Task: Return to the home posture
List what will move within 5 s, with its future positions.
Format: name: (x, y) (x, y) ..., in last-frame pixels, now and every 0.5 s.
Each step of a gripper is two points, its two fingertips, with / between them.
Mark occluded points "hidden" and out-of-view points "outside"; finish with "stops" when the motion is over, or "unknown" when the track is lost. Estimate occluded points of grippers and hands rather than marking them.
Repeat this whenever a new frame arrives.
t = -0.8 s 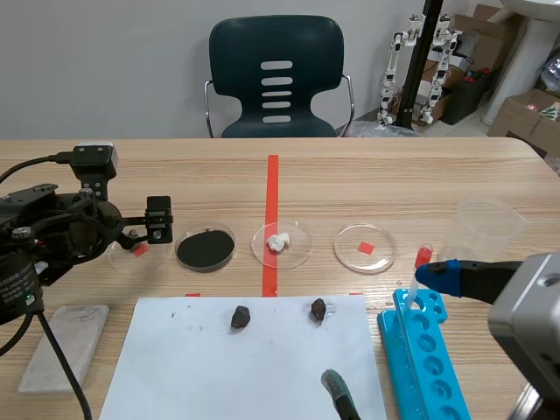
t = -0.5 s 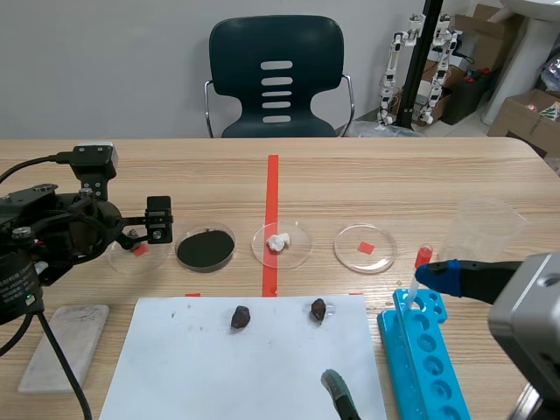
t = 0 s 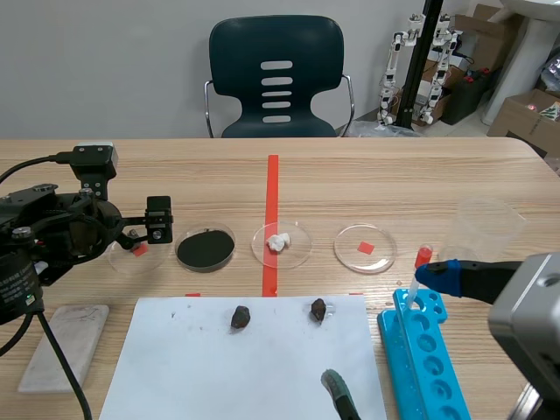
left gripper: (93, 213)/(160, 230) (94, 208)/(163, 225) (93, 207)/(168, 231) (72, 238)/(159, 287) (52, 266)/(147, 337) (54, 260)/(147, 334) (55, 261)/(147, 335) stops

